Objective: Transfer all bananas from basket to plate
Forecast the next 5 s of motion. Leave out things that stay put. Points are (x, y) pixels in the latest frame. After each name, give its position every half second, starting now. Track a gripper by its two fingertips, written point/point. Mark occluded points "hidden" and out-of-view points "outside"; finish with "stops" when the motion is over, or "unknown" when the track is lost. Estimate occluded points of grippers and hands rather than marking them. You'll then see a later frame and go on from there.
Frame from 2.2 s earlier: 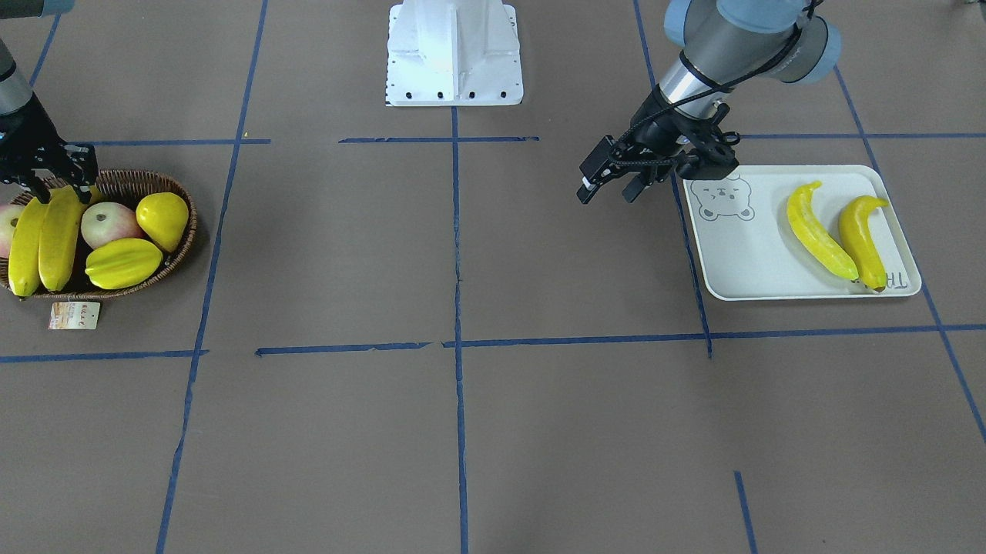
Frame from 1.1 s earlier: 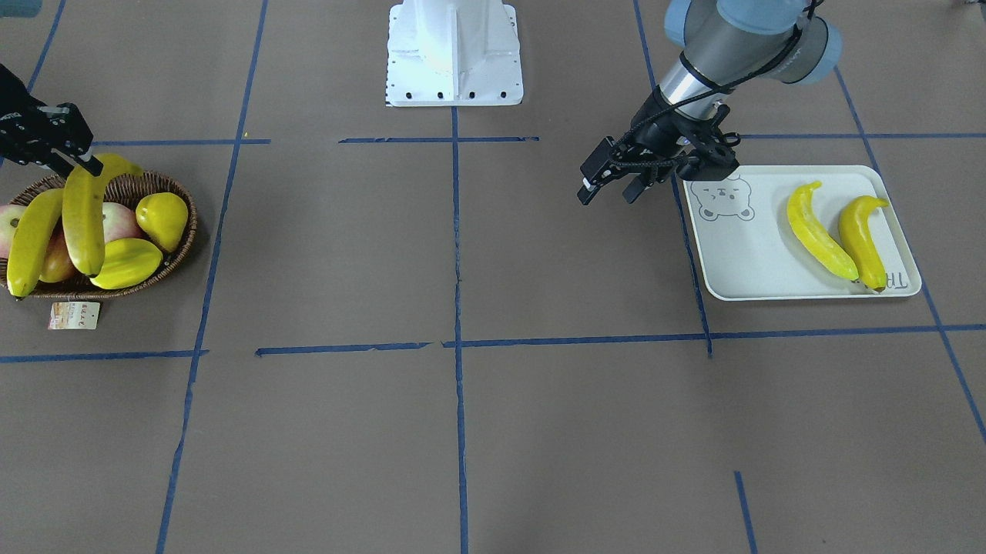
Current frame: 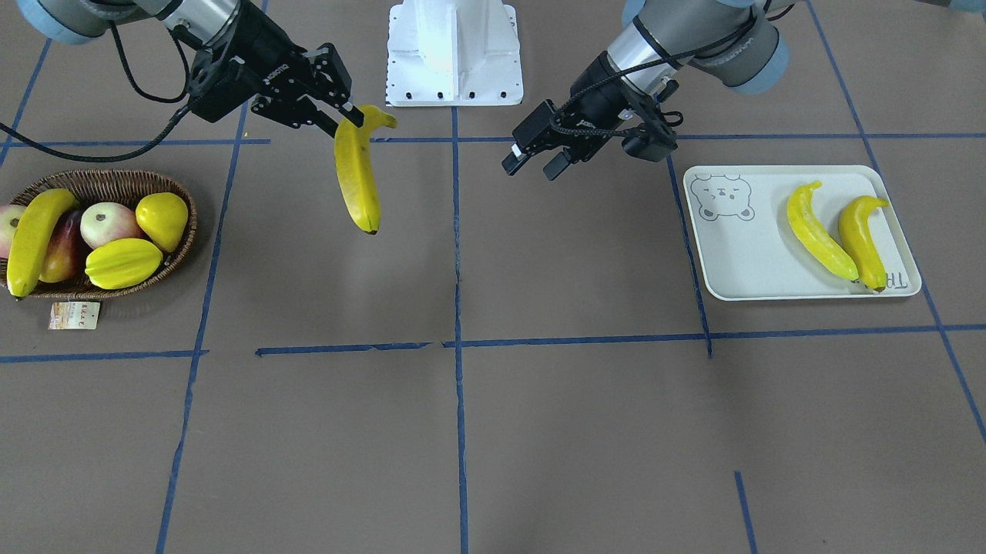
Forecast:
yellow banana: (357, 166) (412, 142) (439, 131) (446, 129) (509, 151) (577, 175) (645, 199) (698, 212) (747, 223) (781, 232) (776, 238)
robot's left gripper: (546, 175)/(508, 169) (494, 175)/(459, 167) (466, 157)/(429, 148) (455, 148)/(423, 140) (442, 147)/(429, 144) (481, 173)/(468, 172) (634, 220)/(620, 222) (741, 231)/(727, 234) (775, 245)/(761, 250) (790, 248)/(767, 254) (790, 234)/(744, 243)
robot's right gripper: (363, 122)/(345, 134) (422, 100)/(403, 112) (446, 85)/(428, 99) (447, 84)/(429, 98) (454, 69)/(416, 99) (448, 62)/(402, 97) (413, 87)/(362, 114) (384, 112)/(331, 132) (379, 114)/(326, 133) (352, 111)/(299, 128) (286, 122)/(226, 128)

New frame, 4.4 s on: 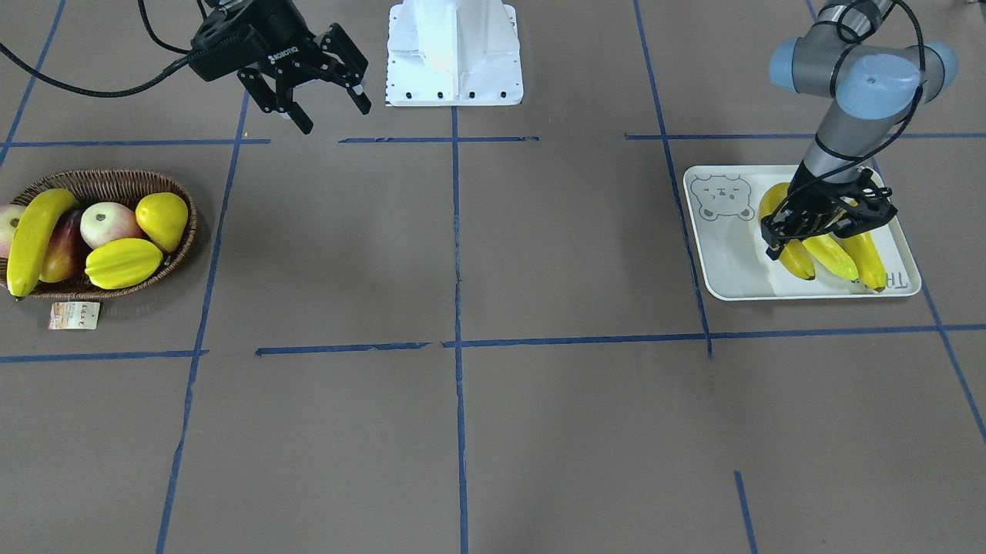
yellow banana: (32, 239) (32, 239) (32, 239) (32, 239) (32, 239) (32, 239) (32, 239) (32, 239) (29, 232) (27, 226) (157, 189)
robot's left gripper: (787, 250)/(771, 255) (795, 239)/(753, 248) (757, 223)/(711, 228) (675, 212)/(628, 216) (628, 203)/(582, 206) (625, 202)/(578, 206) (625, 204)/(579, 207) (625, 204)/(578, 207) (622, 202)/(575, 206) (615, 198)/(569, 202) (611, 195)/(565, 199)
robot's right gripper: (366, 112)/(312, 131) (309, 115)/(252, 125) (213, 135)/(148, 136) (130, 181)/(61, 172) (65, 211)/outside (60, 224)/outside (63, 226)/outside (72, 222)/(3, 208) (64, 219)/(27, 212) (51, 198)/(24, 194) (93, 155)/(66, 155)

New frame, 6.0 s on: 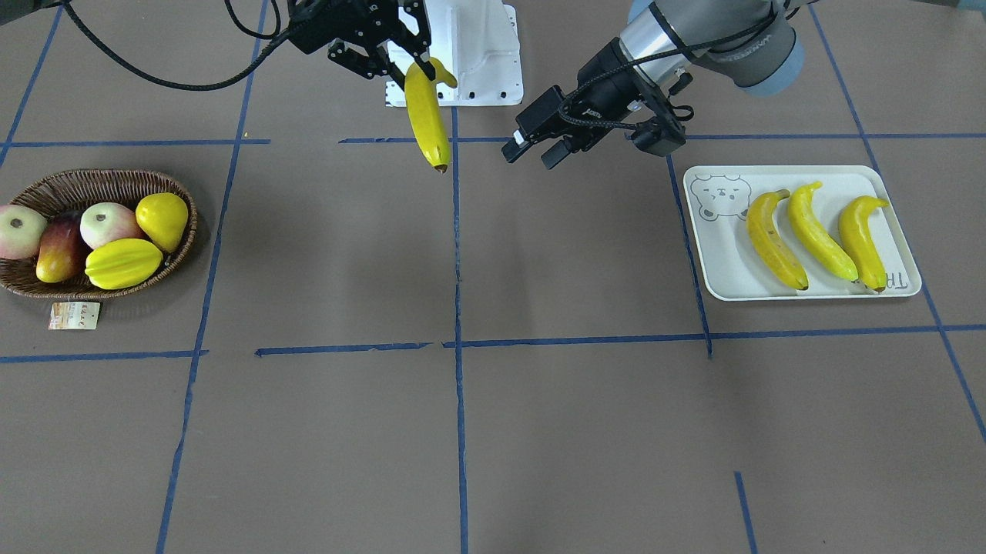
yellow banana: (427, 111) (439, 106) (455, 110) (479, 131) (504, 151) (556, 177) (688, 216) (712, 222) (733, 228) stops
robot's left gripper: (545, 163)/(509, 157) (503, 137)/(465, 127) (470, 115)/(430, 104) (455, 118)/(436, 113) (460, 127)/(446, 124) (562, 203)/(546, 205) (698, 233)/(682, 238) (737, 233)/(723, 240) (784, 235)/(741, 247) (921, 233)/(863, 235) outside/(958, 191)
robot's right gripper: (432, 77)/(411, 89) (451, 67)/(430, 80) (452, 66)/(432, 79) (453, 65)/(433, 77) (461, 50)/(411, 81) (411, 94)/(353, 118) (285, 152)/(216, 168) (220, 167)/(147, 181) (132, 176)/(54, 192) outside outside

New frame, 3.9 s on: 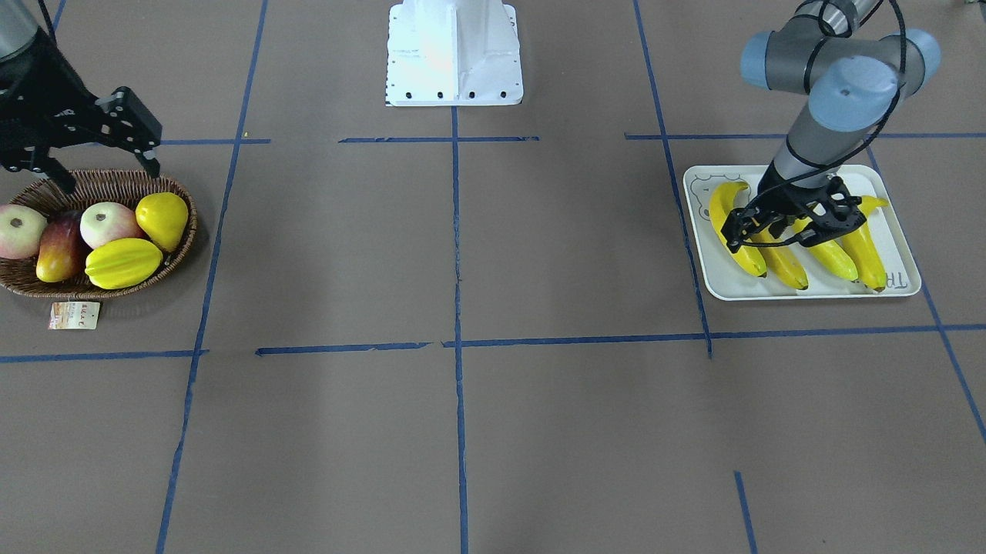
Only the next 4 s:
robot's left gripper: (769, 234)/(733, 246) (902, 235)/(845, 239) outside/(949, 197) outside outside stops
robot's right gripper: (153, 174)/(75, 190) outside outside outside outside outside outside stops

